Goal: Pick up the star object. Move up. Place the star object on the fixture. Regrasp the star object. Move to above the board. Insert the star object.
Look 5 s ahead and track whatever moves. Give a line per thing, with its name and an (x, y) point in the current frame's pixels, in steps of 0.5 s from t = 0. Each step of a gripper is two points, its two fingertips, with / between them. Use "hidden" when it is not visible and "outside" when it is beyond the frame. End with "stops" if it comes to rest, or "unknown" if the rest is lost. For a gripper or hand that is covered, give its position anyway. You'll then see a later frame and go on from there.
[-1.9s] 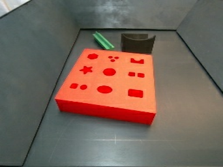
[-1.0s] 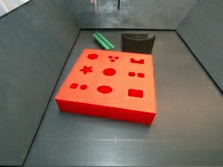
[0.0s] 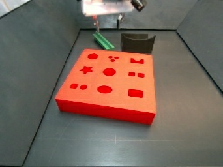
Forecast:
green star peg: (103, 41) (103, 41) (104, 40) (103, 40) (104, 40) (105, 33) (106, 25) (108, 17) (113, 11) (118, 6) (129, 6)
gripper: (118, 29)/(100, 32) (114, 39)/(97, 42) (108, 43)/(101, 45) (107, 42)/(99, 44) (108, 43)/(100, 45) (108, 36)/(100, 38) (109, 28)/(100, 30) (109, 14)/(100, 15) (111, 2)/(101, 4) (124, 6)/(113, 8) (136, 8)/(125, 9)

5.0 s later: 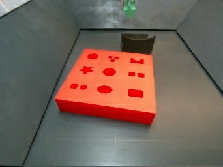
green star peg: (129, 6) (140, 2) (143, 2) (140, 2) (141, 14) (140, 23) (139, 31) (139, 35) stops
gripper: (136, 8)/(125, 9) (144, 4)/(133, 6) (148, 4)/(137, 5) (148, 4)/(137, 5) (145, 19)/(135, 19) (144, 36)/(134, 36) (144, 39)/(135, 38) (152, 31)/(131, 30) (156, 14)/(132, 13) outside outside

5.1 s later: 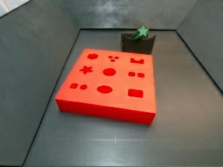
green star peg: (139, 35) (139, 35) (139, 35) (139, 35) (139, 35) (139, 35) (139, 35) (139, 35) (138, 30) (138, 23) (137, 2)
gripper: outside outside outside outside outside outside (157, 10)/(132, 10) (153, 28)/(131, 28) (146, 39)/(134, 39) (145, 27)/(134, 27) (144, 5)/(132, 5)

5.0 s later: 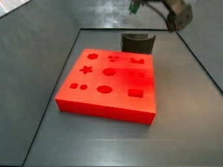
green star peg: (137, 2) hidden hidden hidden (109, 1) (106, 3) (106, 7) (98, 18) (90, 29) (85, 36) (83, 40)
gripper: (144, 5)/(132, 5) outside outside outside outside outside outside (104, 12)/(87, 8) (95, 26)/(81, 22) (90, 33)/(78, 28) (87, 37)/(75, 32)

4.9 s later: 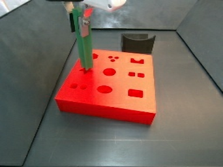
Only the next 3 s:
green star peg: (83, 39) (82, 42) (82, 43) (82, 44) (81, 45) (81, 48) (82, 52)
gripper: (87, 36)/(75, 31) (86, 38)/(75, 33) (85, 41)/(74, 36) (85, 42)/(74, 36) (84, 42)/(73, 37) (83, 44)/(73, 39) (84, 50)/(74, 44)

